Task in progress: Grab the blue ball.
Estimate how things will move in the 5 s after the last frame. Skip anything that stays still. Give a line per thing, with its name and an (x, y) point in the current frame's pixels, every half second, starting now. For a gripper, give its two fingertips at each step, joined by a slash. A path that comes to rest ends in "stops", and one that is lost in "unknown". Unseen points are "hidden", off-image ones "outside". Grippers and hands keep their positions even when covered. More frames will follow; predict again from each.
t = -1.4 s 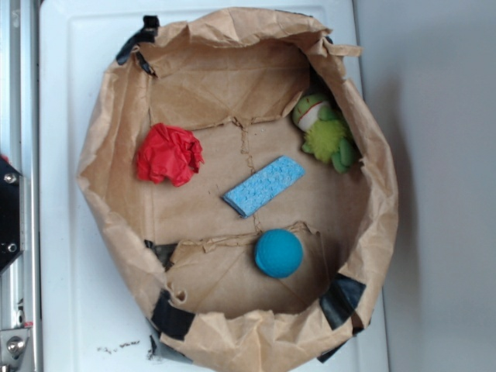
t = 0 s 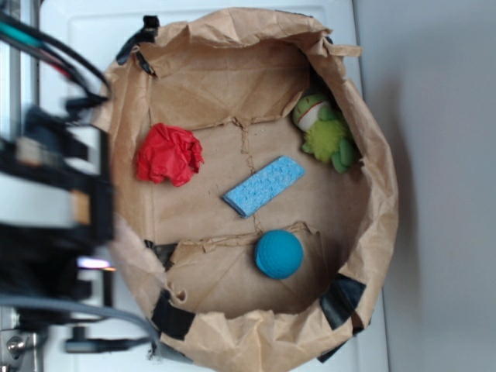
blue ball: (278, 253) (278, 253) (278, 253) (278, 253) (278, 253) (278, 253) (281, 255) (287, 257) (291, 259) (276, 276) (243, 277)
black robot gripper: (95, 159)/(95, 273) (144, 170)/(148, 273) (182, 175)/(181, 278) (235, 174)/(224, 281) (267, 163)/(257, 262) (268, 172)/(258, 264) (267, 197)/(253, 285) (272, 215)/(263, 296) (279, 222)/(271, 301) (264, 228)/(246, 307) (260, 208)/(235, 293)

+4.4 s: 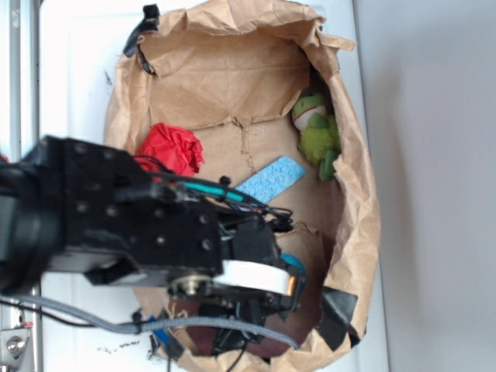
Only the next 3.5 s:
blue ball: (282, 276) (250, 277) (255, 277) (254, 286) (253, 283) (252, 277) (255, 279) (277, 241)
blue sponge: (263, 186) (263, 186) hidden hidden hidden (282, 172) (282, 172) hidden
black robot gripper: (265, 232)/(248, 310) (261, 212)/(237, 296) (273, 205)/(246, 288) (273, 212)/(246, 293) (266, 221)/(241, 300) (259, 235)/(238, 304) (261, 255)/(242, 301) (279, 215)/(257, 260)

